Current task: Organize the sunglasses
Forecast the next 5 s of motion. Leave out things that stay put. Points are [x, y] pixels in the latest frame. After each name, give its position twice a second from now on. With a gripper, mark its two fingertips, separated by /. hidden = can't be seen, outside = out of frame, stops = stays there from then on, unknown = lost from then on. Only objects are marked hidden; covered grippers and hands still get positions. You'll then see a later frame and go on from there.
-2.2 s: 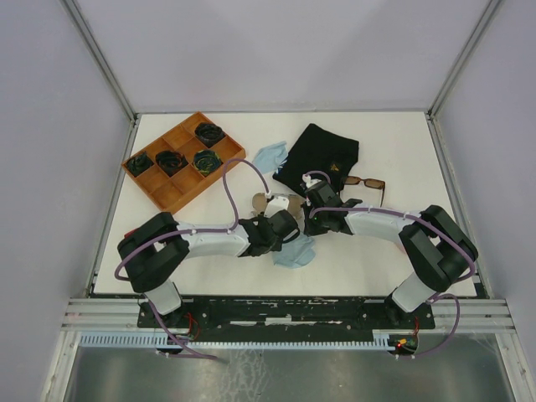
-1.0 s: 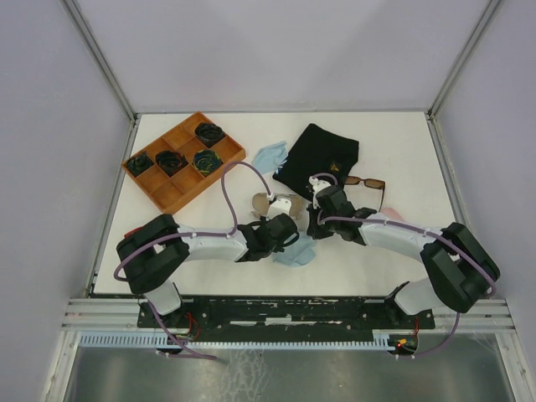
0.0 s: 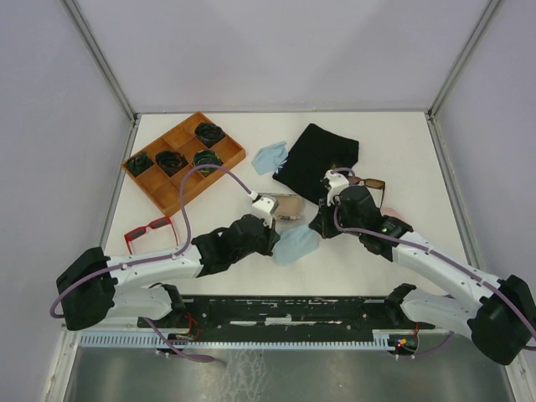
light blue cleaning cloth: [296, 245] [293, 253] [294, 259] [292, 254] [293, 255] [293, 257] [293, 259] stops
robot's left gripper: [279, 236]/[279, 236] [278, 245]/[278, 245] [278, 248]/[278, 248] [280, 233]/[280, 233] [278, 239]/[278, 239] [279, 241]/[279, 241] [278, 245]/[278, 245] [276, 247]/[276, 247] [276, 250]/[277, 250] [272, 252]/[276, 254] [268, 246]/[274, 249]
robot's right gripper: [310, 225]/[310, 225] [308, 244]/[308, 244] [310, 247]/[310, 247] [310, 237]/[310, 237] [310, 236]/[310, 236] [307, 240]/[307, 240] [309, 247]/[309, 247] [308, 252]/[308, 252] [309, 257]/[309, 257] [308, 262]/[308, 262] [305, 263]/[305, 263]

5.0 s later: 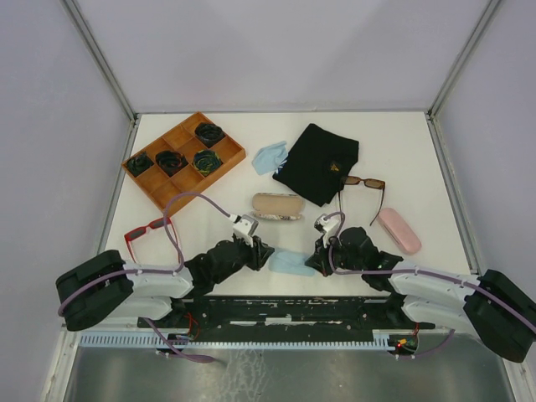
robot's left gripper: [268, 245]/[274, 248] [268, 240]/[273, 242] [273, 243]/[278, 245] [276, 246]/[280, 248] [275, 245]/[278, 246] [262, 237]/[266, 238] [259, 237]/[263, 238] stops
robot's right gripper: [305, 263]/[305, 263] [303, 267]/[303, 267] [302, 276]/[302, 276] [302, 272]/[305, 270] [301, 260]/[304, 259] [292, 264]/[298, 261] [285, 261]/[292, 258] [282, 264]/[288, 261] [279, 266]/[285, 263] [277, 272]/[282, 269] [276, 273]/[280, 270]

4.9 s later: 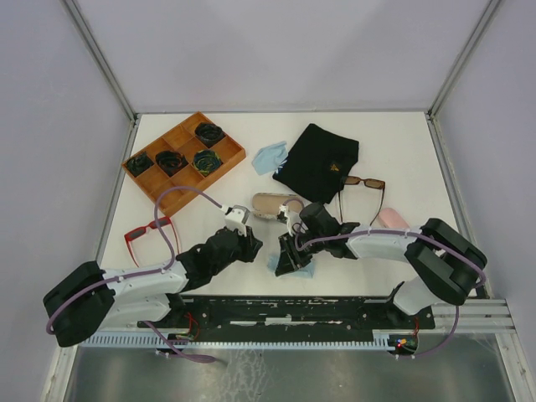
robot's left gripper: [257, 240]/[261, 242] [259, 242]/[263, 244] [263, 244]/[268, 246] [261, 237]/[266, 239] [258, 238]/[263, 239] [257, 239]/[262, 241] [260, 244]/[266, 246] [263, 254]/[271, 258] [264, 257]/[269, 259] stops
robot's right gripper: [276, 273]/[280, 270] [280, 280]/[284, 276] [297, 256]/[302, 254] [289, 263]/[289, 263] [283, 267]/[283, 267] [285, 272]/[285, 272] [291, 256]/[292, 255] [303, 259]/[311, 256] [294, 266]/[294, 266] [291, 265]/[291, 265] [291, 270]/[291, 270]

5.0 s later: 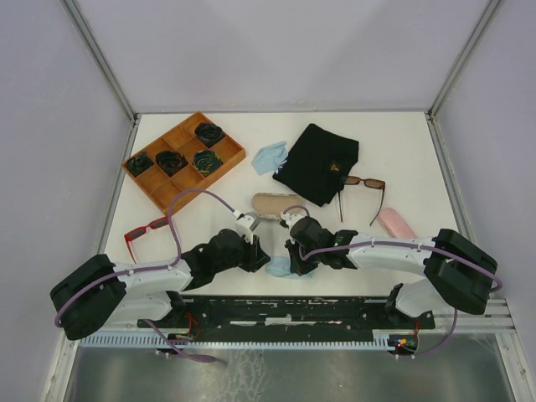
robot's right gripper: [291, 270]/[291, 270] [292, 276]/[292, 276] [302, 262]/[305, 260] [315, 262]/[321, 261] [313, 264]/[320, 262] [311, 265]/[316, 264] [310, 265]/[312, 265] [311, 259]/[311, 259] [310, 261]/[315, 260] stops

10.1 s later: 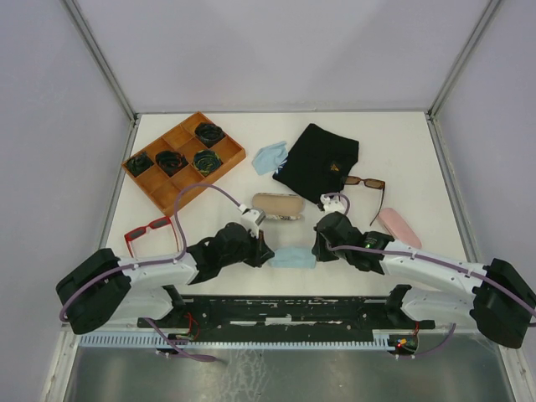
light blue cleaning cloth: [293, 257] [292, 256] [291, 255] [291, 255] [291, 255] [290, 255] [290, 253] [289, 250] [289, 247] stops
robot's left gripper: [273, 253]/[273, 253] [271, 252]/[271, 252] [271, 250]/[271, 250] [271, 249]/[271, 249] [269, 249]/[271, 249] [270, 248]/[270, 248] [269, 242]/[269, 242] [268, 239]/[268, 239] [269, 237]/[269, 237] stops
robot's right gripper: [313, 250]/[313, 250] [315, 247]/[315, 247] [309, 249]/[314, 248] [306, 248]/[312, 248] [308, 248]/[308, 248] [308, 249]/[308, 249] [308, 245]/[308, 245] [308, 241]/[308, 241] stops

